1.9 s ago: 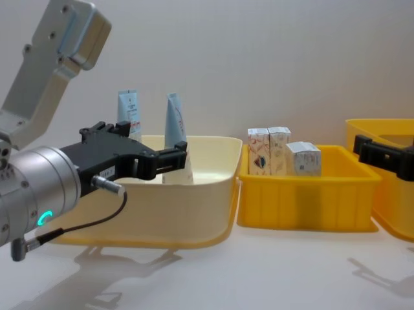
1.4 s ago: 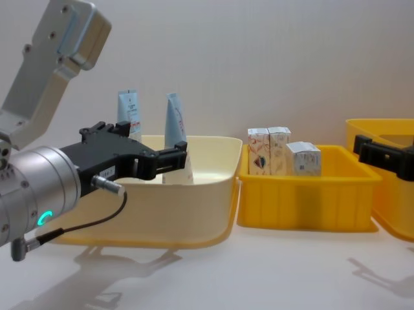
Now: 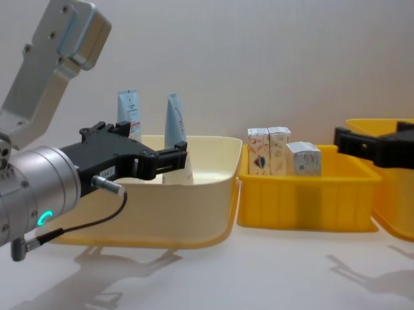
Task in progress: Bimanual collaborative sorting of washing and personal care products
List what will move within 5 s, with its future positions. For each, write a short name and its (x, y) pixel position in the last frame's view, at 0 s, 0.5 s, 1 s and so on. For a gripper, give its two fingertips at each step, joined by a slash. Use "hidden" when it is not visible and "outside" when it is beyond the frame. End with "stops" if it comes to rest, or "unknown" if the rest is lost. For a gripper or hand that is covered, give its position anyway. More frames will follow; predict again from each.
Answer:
right gripper: (338, 138)/(401, 131) (318, 132)/(372, 128) (303, 119)/(354, 117) (288, 113)/(337, 113) (285, 124)/(334, 123) (277, 140)/(327, 138) (271, 152)/(323, 149) (265, 158)/(319, 155) (274, 159)/(312, 156) (282, 158)/(308, 156) (282, 157)/(308, 155)

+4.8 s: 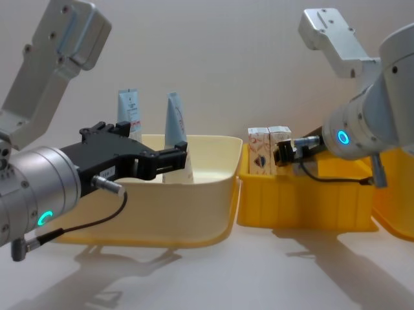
white patterned soap box: (300, 180) (300, 177) (302, 125) (340, 55) hidden hidden hidden hidden hidden hidden hidden
left gripper: (125, 128)/(183, 154) (125, 128)/(183, 154) (125, 128)/(183, 154) (125, 128)/(183, 154) (125, 128)/(183, 154) (125, 128)/(183, 154) (125, 128)/(183, 154) (125, 128)/(183, 154) (129, 119)/(187, 143) (143, 107)/(198, 129) (152, 116)/(204, 137)
right gripper: (282, 158)/(308, 156) (281, 155)/(307, 153) (285, 105)/(310, 105) (322, 33)/(347, 32) outside outside outside outside outside outside outside

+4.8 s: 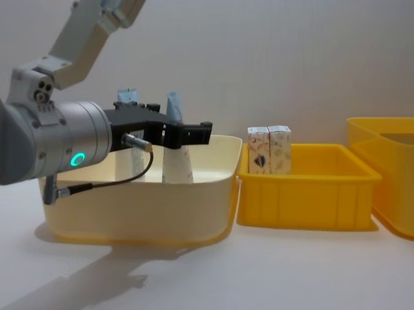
blue and white cleanser tube: (177, 155) (176, 155) (176, 154) (174, 154) (171, 154) (169, 154) (167, 154) (167, 154) (166, 154) (166, 154) (166, 149)
left gripper: (155, 111)/(208, 132) (149, 124)/(198, 144) (148, 131)/(194, 151) (153, 132)/(194, 149) (158, 134)/(190, 146) (163, 137)/(185, 144) (166, 138)/(183, 143) (166, 138)/(182, 143) (166, 137)/(182, 143) (166, 137)/(182, 143) (166, 132)/(182, 137)

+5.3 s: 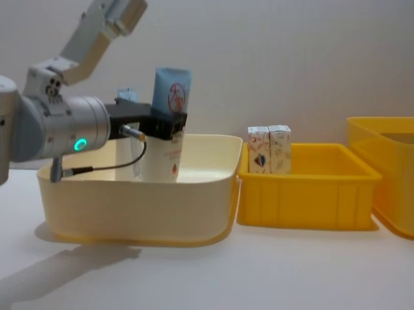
blue and white cleanser tube: (166, 134) (172, 76) (177, 45) (177, 47) (177, 50) (188, 49) (202, 47) (216, 45) (225, 45) (224, 49) (228, 48)
left gripper: (167, 116)/(184, 121) (172, 60)/(189, 65) (176, 30)/(192, 32) (176, 35)/(192, 38) (175, 40)/(192, 43) (187, 39)/(203, 43) (202, 37)/(217, 40) (216, 35)/(231, 38) (225, 34)/(240, 37) (225, 37)/(240, 40) (229, 36)/(244, 39)
right gripper: outside outside outside outside (367, 48)/(406, 48) (340, 57)/(380, 53) (308, 68)/(347, 58) (273, 78)/(312, 64) (238, 84)/(276, 72) (237, 83)/(269, 76) (230, 86)/(259, 80)

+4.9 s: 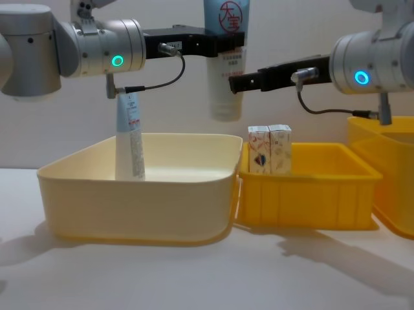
blue and white cleanser tube: (226, 48) (233, 47) (237, 46) (239, 46) (237, 47) (236, 47) (236, 48) (235, 48) (235, 48) (235, 48) (241, 47)
left gripper: (228, 36)/(243, 39) (235, 36)/(250, 39) (239, 35)/(254, 38) (241, 35)/(255, 38) (239, 36)/(254, 39) (238, 36)/(253, 39) (238, 36)/(252, 39) stops
right gripper: (231, 85)/(260, 79) (226, 88)/(253, 83) (219, 95)/(243, 91) (214, 98)/(238, 94) (208, 98)/(233, 94) (207, 98)/(230, 94) (207, 98)/(228, 95) (206, 98)/(226, 95) (206, 98)/(225, 95) (206, 98)/(225, 95) (213, 96)/(231, 94)

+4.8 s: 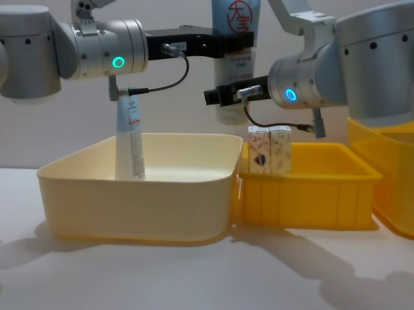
blue and white cleanser tube: (235, 48) (250, 45) (277, 39) (352, 26) (407, 22) (413, 36) hidden (413, 71) (410, 105) (393, 128) (380, 132)
left gripper: (237, 36)/(252, 39) (232, 34)/(258, 41) (228, 33)/(263, 42) stops
right gripper: (206, 98)/(225, 95) (222, 94)/(240, 91) (249, 88)/(267, 86) (323, 76)/(342, 73) (382, 68)/(400, 65) (404, 71)/(413, 68) (410, 72)/(413, 70) (405, 87)/(413, 85) (390, 114)/(406, 114) (378, 139)/(401, 141) (370, 148)/(408, 153)

